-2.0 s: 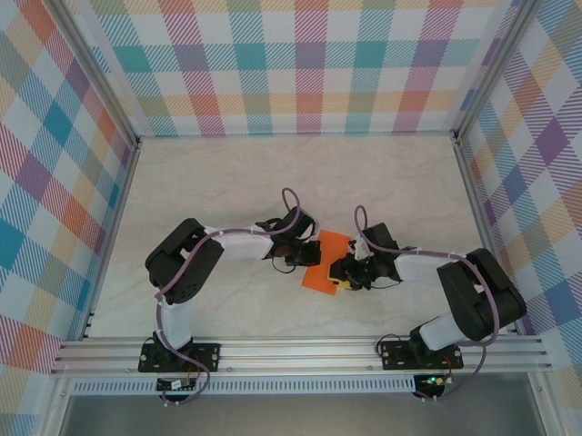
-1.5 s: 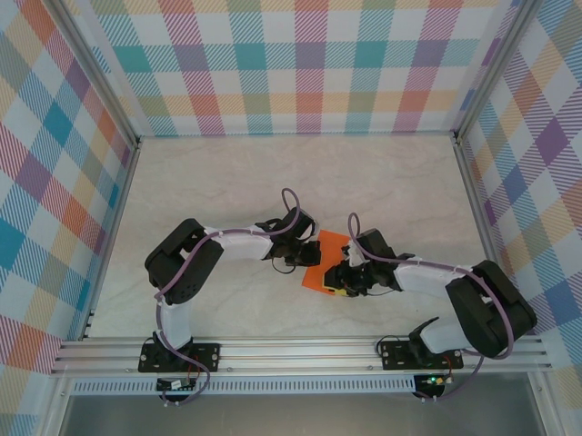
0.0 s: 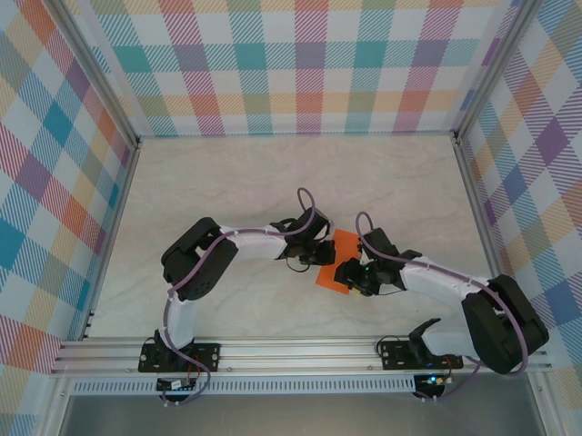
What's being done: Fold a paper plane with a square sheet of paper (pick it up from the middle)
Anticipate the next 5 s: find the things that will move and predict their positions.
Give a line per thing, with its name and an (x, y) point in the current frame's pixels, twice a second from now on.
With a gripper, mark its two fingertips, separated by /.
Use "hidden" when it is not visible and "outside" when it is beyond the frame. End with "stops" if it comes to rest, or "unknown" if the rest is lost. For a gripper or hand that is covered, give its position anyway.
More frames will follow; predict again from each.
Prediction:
folded orange paper: (340, 262) (341, 260) (336, 262) (334, 263) (333, 263) (333, 263) (332, 263) (334, 263) (334, 263) (334, 263) (326, 263)
robot's left gripper: (333, 261)/(333, 261) (332, 259)/(333, 259) (327, 261)/(327, 261) (325, 262)/(325, 262) (325, 263)/(325, 263) (325, 263)/(325, 263) (324, 264)/(324, 264) (321, 261)/(327, 261) (281, 250)/(298, 249) (251, 256)/(271, 253) (250, 256)/(270, 252)
robot's right gripper: (336, 280)/(348, 286) (331, 270)/(341, 275) (337, 270)/(344, 275) (330, 278)/(337, 284) (331, 284)/(339, 289) (329, 286)/(337, 291) (330, 286)/(338, 291) (336, 284)/(346, 289) (343, 253)/(357, 261) (342, 250)/(357, 258) (332, 247)/(344, 251)

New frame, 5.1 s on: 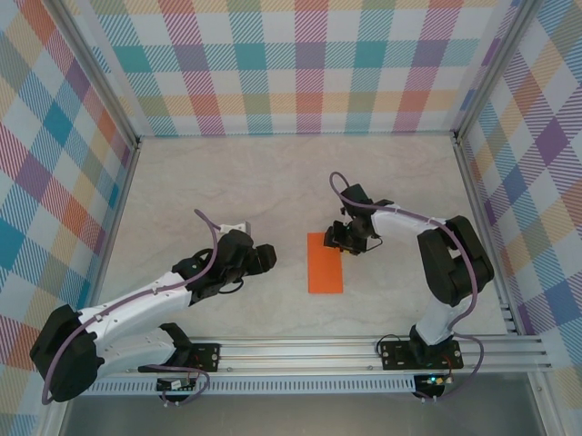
robot's left gripper: (251, 256)/(271, 252) (261, 266)/(279, 261) (262, 261)/(280, 255) (249, 255)/(267, 248) (246, 258)/(264, 250) (253, 260)/(271, 252) (254, 261)/(272, 254) (254, 261)/(272, 254) (254, 263)/(272, 256) (257, 263)/(276, 256) (260, 259)/(278, 252)
robot's right gripper: (328, 245)/(341, 249) (330, 245)/(348, 246) (311, 282)/(326, 269) (305, 287)/(317, 269) (314, 295)/(321, 275) (319, 304)/(324, 282) (318, 302)/(322, 283) (317, 292)/(321, 278) (317, 285)/(321, 275) (318, 280)/(320, 277) (315, 269)/(315, 269)

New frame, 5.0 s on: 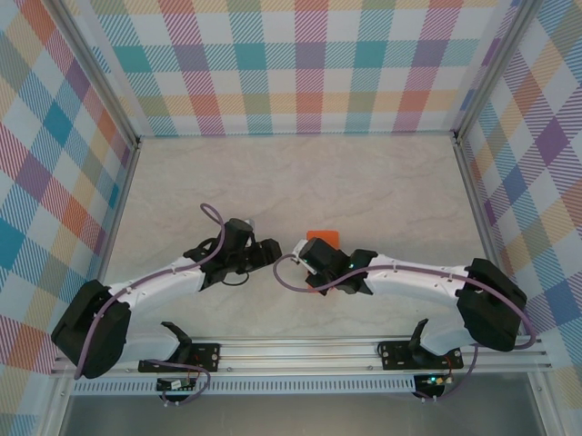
folded orange paper: (323, 261) (313, 264) (304, 267) (297, 269) stops
robot's left gripper: (260, 259)/(278, 252) (246, 253)/(265, 245) (236, 255)/(257, 246) (235, 257)/(254, 248) (247, 265)/(264, 257) (264, 263)/(277, 258) (290, 253)/(298, 250) (292, 257)/(299, 255) stops
robot's right gripper: (315, 270)/(315, 269) (313, 236)/(313, 236) (309, 252)/(310, 252) (289, 270)/(289, 270) (296, 287)/(296, 287) (297, 283)/(297, 283) (298, 284)/(298, 284) (301, 283)/(301, 283) (309, 280)/(309, 280) (310, 276)/(310, 276) (309, 274)/(309, 274)

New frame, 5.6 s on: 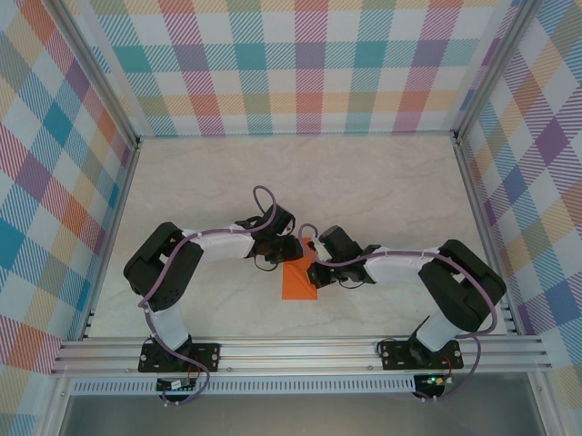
robot's left gripper: (293, 256)/(300, 255) (284, 246)/(294, 244) (280, 262)/(286, 259) (294, 264)/(299, 261) stops
robot's right gripper: (310, 276)/(310, 276) (308, 275)/(308, 275) (307, 274)/(307, 274) (307, 274)/(307, 274) (306, 273)/(306, 273) (306, 273)/(307, 273) (310, 275)/(314, 274) (302, 286)/(305, 286) (304, 289)/(307, 289) (306, 290)/(308, 290) (309, 293)/(311, 292)

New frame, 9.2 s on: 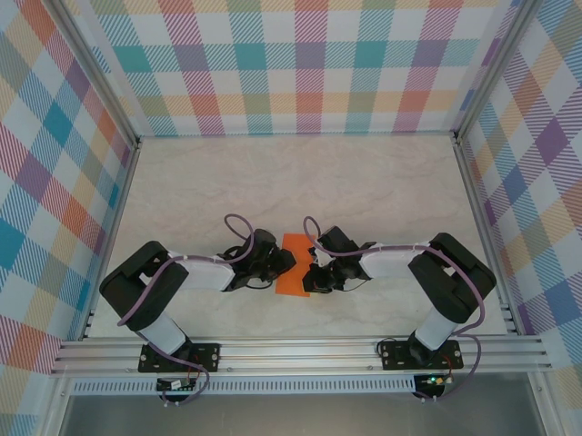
robot's left gripper: (287, 264)/(292, 261) (283, 260)/(288, 256) (266, 252)/(272, 248) (285, 259)/(291, 255) (291, 262)/(296, 259) stops
robot's right gripper: (304, 291)/(305, 291) (305, 291)/(305, 291) (304, 291)/(305, 291) (304, 290)/(305, 290) (305, 289)/(307, 290) (293, 280)/(294, 281) (295, 284)/(297, 284) (304, 292)/(306, 293) (308, 295)/(310, 295) (297, 280)/(299, 281) (297, 285)/(299, 285)

